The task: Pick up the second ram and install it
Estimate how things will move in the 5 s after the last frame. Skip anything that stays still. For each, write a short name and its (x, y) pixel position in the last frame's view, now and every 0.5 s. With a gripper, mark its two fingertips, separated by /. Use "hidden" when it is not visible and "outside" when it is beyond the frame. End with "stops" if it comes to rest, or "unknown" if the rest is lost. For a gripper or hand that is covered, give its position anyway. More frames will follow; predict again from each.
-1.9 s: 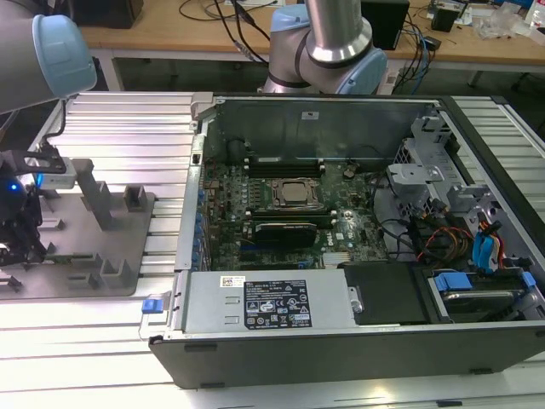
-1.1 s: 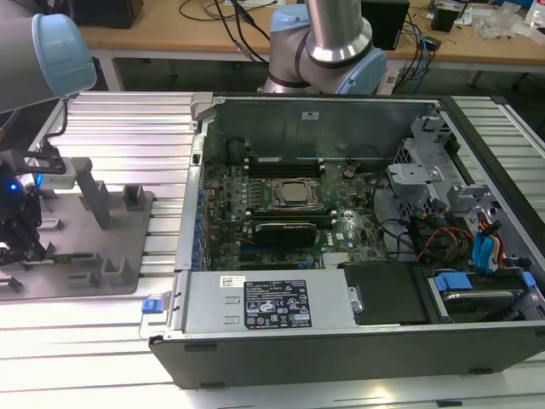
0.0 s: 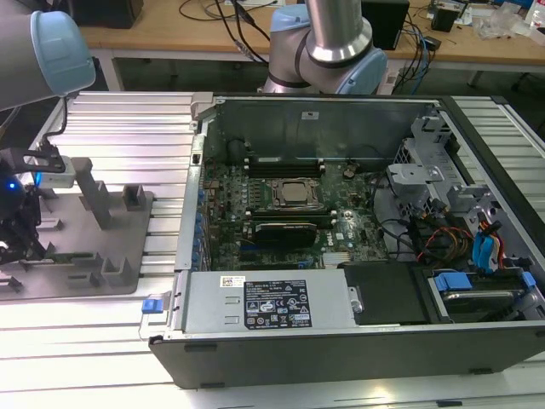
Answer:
green RAM stick: (49, 258) (47, 257) (45, 254) (42, 251) (38, 245) (34, 240) (31, 235) (24, 225) (18, 218) (14, 212) (7, 203)
gripper: (32, 272)/(32, 272) (32, 272)/(32, 272) (29, 268)/(29, 268) (26, 265)/(26, 265) (23, 261)/(23, 261) (17, 253)/(17, 253) (12, 247)/(12, 247) (5, 238)/(5, 238) outside outside outside

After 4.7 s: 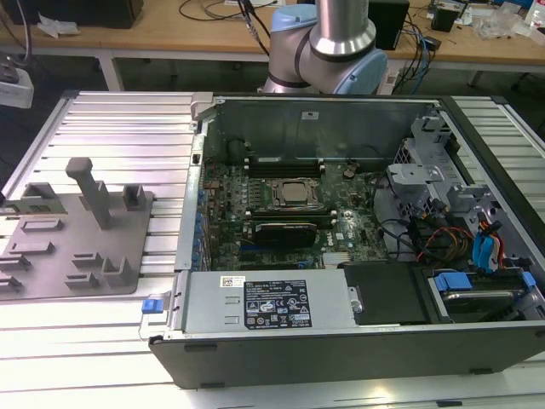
green RAM stick: (10, 207) (5, 200) (2, 192) (0, 183) (0, 170) (0, 159) (0, 148) stops

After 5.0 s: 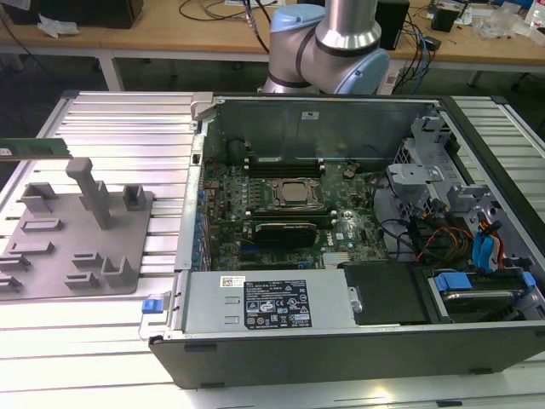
green RAM stick: (3, 149) (23, 150) (43, 150) (62, 151) (82, 152) (101, 153) (122, 153) (147, 154) (173, 154) (199, 154) (225, 154)
gripper: outside (2, 161)/(2, 161) (27, 161)/(27, 161) (46, 162)/(46, 162) (71, 162)/(71, 162) (89, 164)/(89, 164) (107, 163)/(107, 163) (136, 164)/(136, 164) (160, 164)/(160, 164) (187, 163)/(187, 163) (209, 163)/(209, 163)

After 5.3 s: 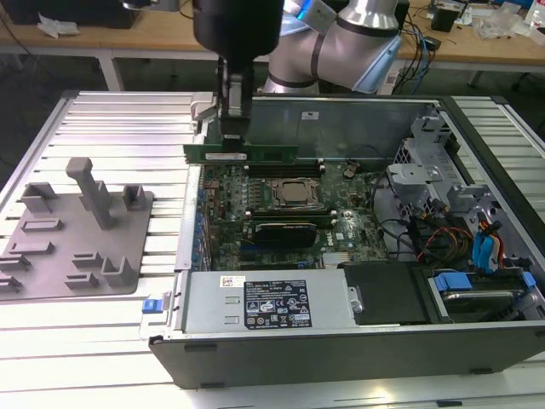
green RAM stick: (241, 154) (259, 154) (272, 154) (280, 153) (287, 153) (292, 153) (294, 155) (296, 157) (297, 159) (297, 162) (298, 166)
gripper: (223, 163)/(223, 163) (247, 163)/(247, 163) (265, 163)/(265, 163) (269, 161)/(269, 161) (277, 160)/(277, 160) (282, 159)/(282, 159) (282, 162)/(282, 162) (285, 165)/(285, 165) (287, 167)/(287, 167) (287, 169)/(287, 169) (287, 172)/(287, 172)

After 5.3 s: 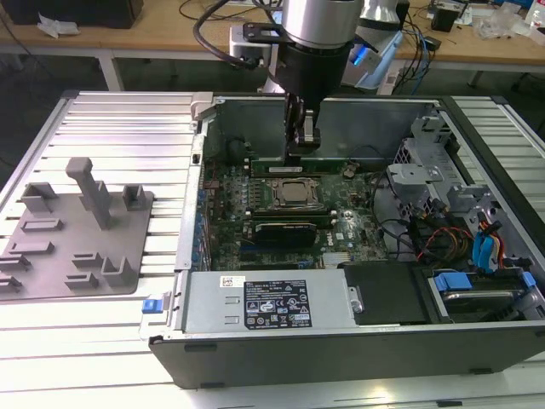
green RAM stick: (298, 168) (298, 170) (298, 172) (298, 175) (297, 178) (296, 181) (296, 183) (296, 185) (296, 188) stops
gripper: (287, 175)/(287, 175) (287, 179)/(287, 179) (288, 180)/(288, 180) (288, 183)/(288, 183) (287, 187)/(287, 187) (286, 192)/(286, 192) (286, 196)/(286, 196) stops

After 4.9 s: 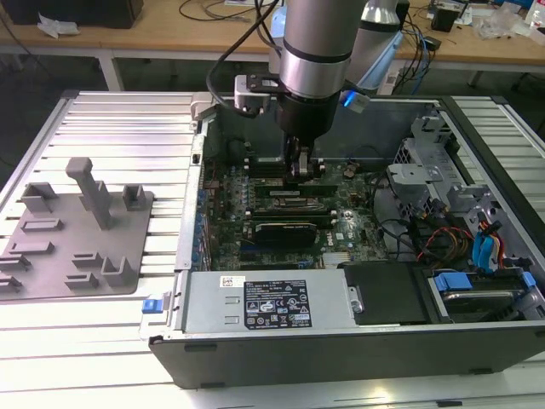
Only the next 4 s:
green RAM stick: (295, 191) (295, 192) (295, 193) (295, 195) (294, 196) (293, 198) (291, 201) stops
gripper: (286, 199)/(286, 199) (286, 200)/(286, 200) (285, 202)/(285, 202) (285, 204)/(285, 204) (284, 204)/(284, 204) (283, 206)/(283, 206) (282, 209)/(282, 209) stops

